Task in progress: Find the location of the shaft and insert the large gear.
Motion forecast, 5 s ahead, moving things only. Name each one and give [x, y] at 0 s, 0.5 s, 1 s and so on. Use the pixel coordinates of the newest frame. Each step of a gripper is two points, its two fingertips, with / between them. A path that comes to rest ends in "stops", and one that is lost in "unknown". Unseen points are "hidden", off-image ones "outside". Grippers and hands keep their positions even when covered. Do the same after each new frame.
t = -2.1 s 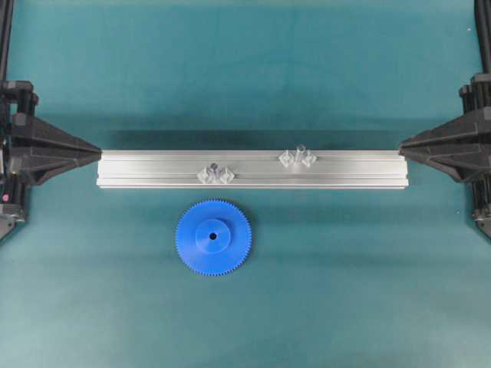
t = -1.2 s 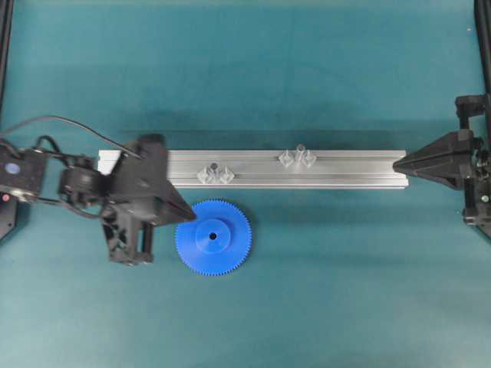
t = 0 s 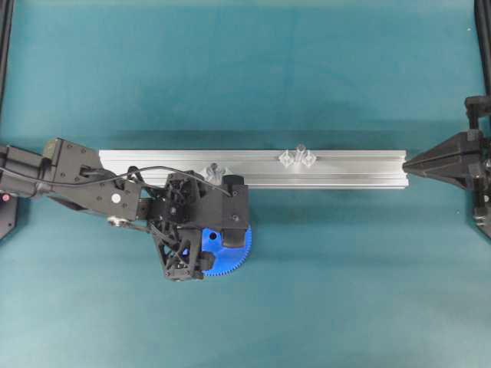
large blue gear: [213, 238] [213, 238] [213, 238] [212, 237] [211, 237] [209, 237] [232, 235] [259, 212] [279, 186] [297, 170] [307, 158]
left gripper: [214, 218]/[213, 258] [214, 218]/[212, 257] [214, 218]/[213, 256] [213, 219]/[212, 255] [211, 219]/[210, 254] [209, 219]/[209, 253] [232, 217]/[229, 251] [259, 193]/[253, 228] [280, 167]/[272, 203] [298, 152]/[292, 187] [309, 140]/[304, 176]
right gripper: [402, 165]/[402, 169] [403, 165]/[403, 169] [403, 165]/[403, 169] [403, 165]/[403, 169] [403, 165]/[403, 169] [403, 165]/[403, 169] [405, 164]/[405, 168] [407, 164]/[407, 168] [409, 163]/[409, 167] [412, 161]/[412, 165] [414, 159]/[414, 163]

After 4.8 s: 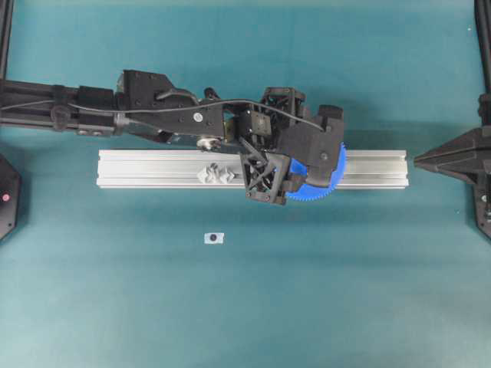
large blue gear: [307, 161] [308, 154] [310, 152] [311, 150] [307, 154] [306, 155] [306, 155] [305, 154] [302, 151] stops
left gripper: [308, 143]/[303, 179] [310, 136]/[306, 172] [312, 133]/[309, 168] [314, 131]/[313, 166] [308, 137]/[307, 172] [307, 138]/[307, 172] [306, 136]/[309, 171] [304, 134]/[309, 168] [299, 131]/[305, 165] stops

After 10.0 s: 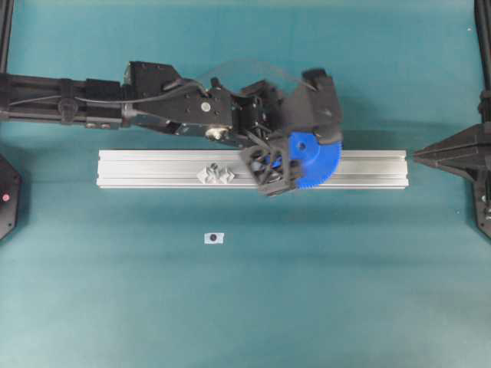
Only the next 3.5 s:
left gripper: [293, 130]/[305, 166] [291, 131]/[301, 171] [277, 131]/[286, 174] [255, 130]/[262, 174] [234, 129]/[239, 175] [208, 135]/[211, 181] [188, 138]/[191, 182] [180, 140]/[181, 182]

